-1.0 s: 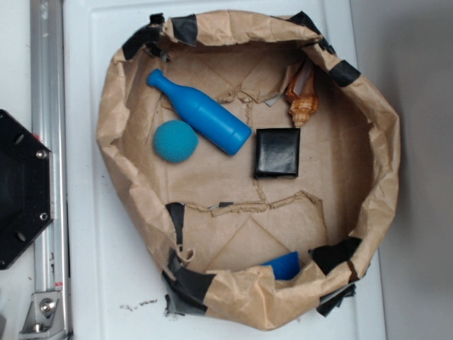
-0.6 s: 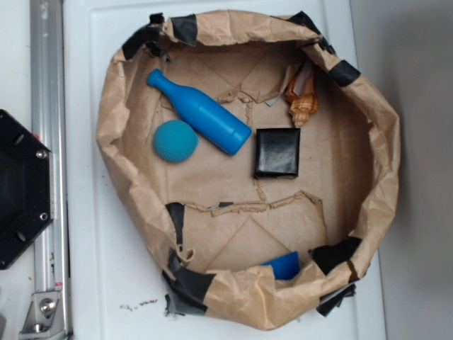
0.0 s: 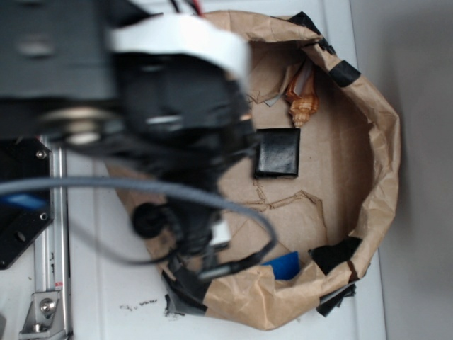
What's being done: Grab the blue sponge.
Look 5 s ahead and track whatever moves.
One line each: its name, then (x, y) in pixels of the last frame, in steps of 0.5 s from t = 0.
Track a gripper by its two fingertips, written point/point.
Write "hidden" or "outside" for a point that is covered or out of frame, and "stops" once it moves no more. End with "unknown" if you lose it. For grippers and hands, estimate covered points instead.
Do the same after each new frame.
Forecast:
blue sponge: (275, 274) (275, 274) (275, 275) (275, 275) (275, 276) (275, 277) hidden hidden (277, 244) (270, 227) (266, 229)
black square box: (277, 152) (277, 152) (277, 152) (277, 152) (277, 152) (277, 152) (278, 153) (278, 153) (285, 141) (293, 113) (294, 113)
orange spiral seashell: (302, 96) (302, 96) (302, 96) (302, 96) (302, 96) (302, 96) (302, 96) (301, 97) (310, 93) (329, 94) (328, 94)
teal ball: hidden (175, 141) hidden hidden hidden hidden hidden hidden hidden (190, 151) hidden
robot's right gripper: (187, 140)/(206, 228) (252, 152)/(263, 220) (256, 187)/(263, 256) (260, 208)/(267, 279) (263, 219)/(265, 287) (276, 222)/(268, 289) (279, 246)/(265, 311) (289, 243)/(275, 305) (295, 170)/(286, 232) (295, 147)/(290, 210) (286, 174)/(292, 237)

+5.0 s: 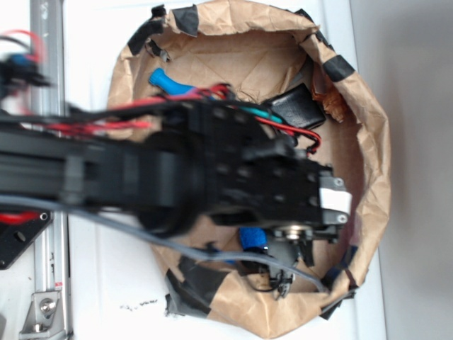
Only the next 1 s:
blue sponge: (266, 229) (262, 224) (247, 202)
robot's right gripper: (286, 174)/(292, 237) (291, 187)/(296, 242) (266, 159)/(270, 204)

